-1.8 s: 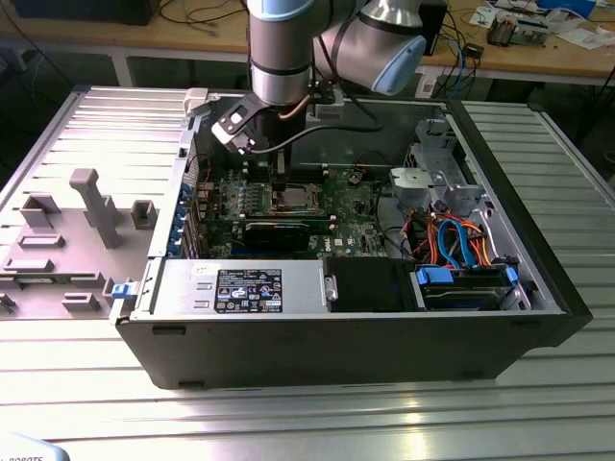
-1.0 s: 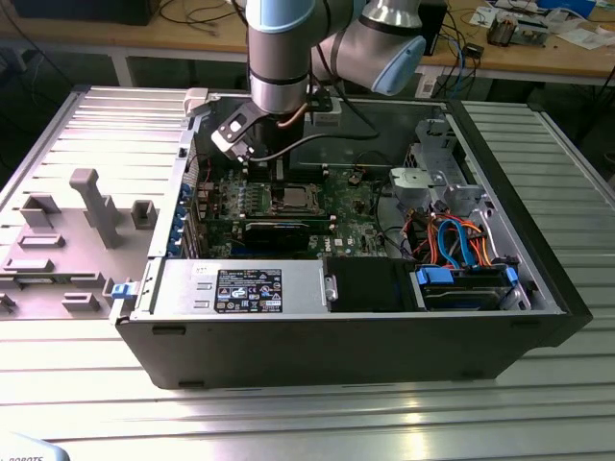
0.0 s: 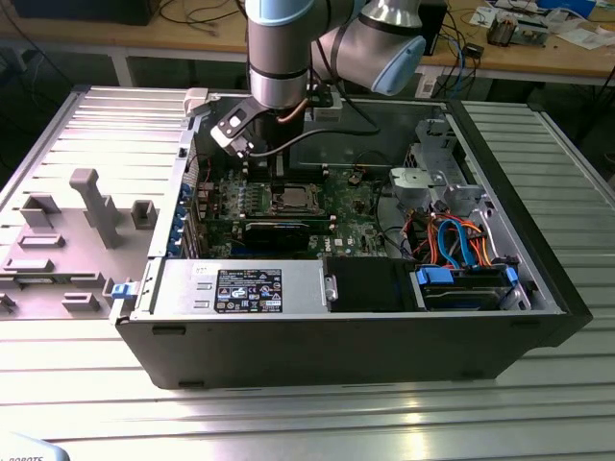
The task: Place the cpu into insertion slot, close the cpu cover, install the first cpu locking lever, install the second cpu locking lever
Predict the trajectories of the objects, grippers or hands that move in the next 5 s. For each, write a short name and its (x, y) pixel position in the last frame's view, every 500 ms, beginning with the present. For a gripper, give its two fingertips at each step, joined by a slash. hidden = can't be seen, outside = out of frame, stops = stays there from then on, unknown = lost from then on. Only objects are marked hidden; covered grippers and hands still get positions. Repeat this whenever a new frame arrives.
gripper: (277, 192)/(277, 191) (277, 195)/(277, 195) (277, 194)/(277, 194) (279, 194)/(279, 194) (289, 194)/(289, 194) (294, 194)/(294, 194) (294, 194)/(294, 194) (294, 193)/(294, 193) (294, 192)/(294, 191) stops

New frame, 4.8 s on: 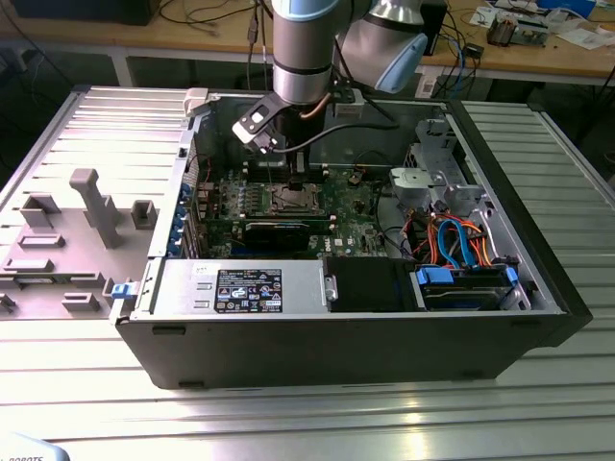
gripper: (295, 188)/(295, 188) (295, 185)/(295, 185) (295, 183)/(295, 182) (295, 180)/(295, 180) (296, 178)/(295, 178) stops

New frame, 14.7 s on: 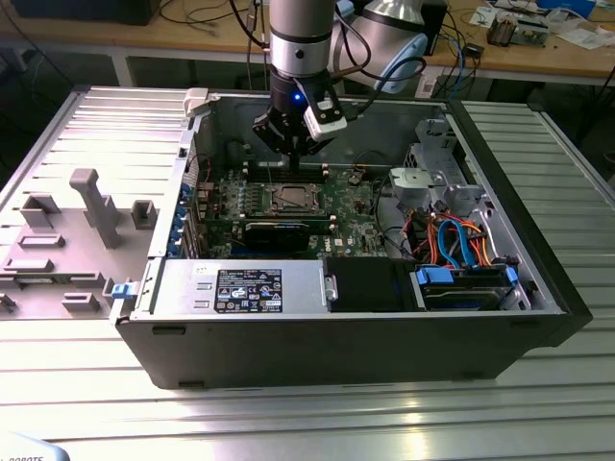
gripper: (294, 171)/(293, 171) (292, 171)/(292, 171) (289, 171)/(288, 171) (283, 171)/(283, 171) (277, 171)/(276, 171) (273, 171)/(272, 171) (262, 171)/(262, 171) (257, 169)/(257, 169) (257, 165)/(257, 165) stops

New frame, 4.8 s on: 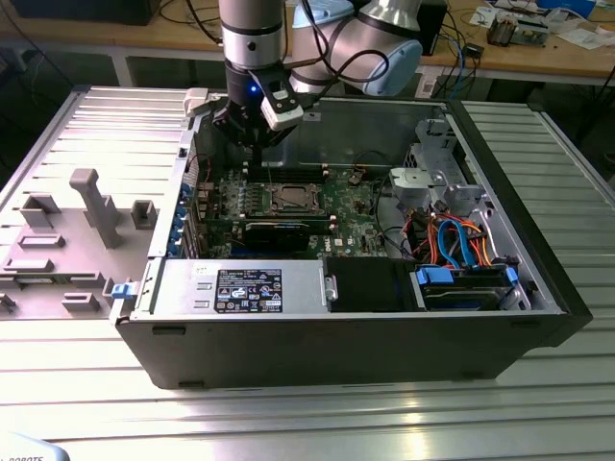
metal cpu locking lever: (269, 173) (269, 173) (269, 173) (270, 172) (273, 172) (279, 173) (288, 175) stops
gripper: (258, 163)/(257, 163) (258, 163)/(258, 163) (260, 163)/(259, 163) (264, 163)/(263, 163) (268, 163)/(267, 163) (272, 163)/(271, 163) (273, 164)/(272, 164) (275, 165)/(274, 165) (276, 167)/(276, 167) stops

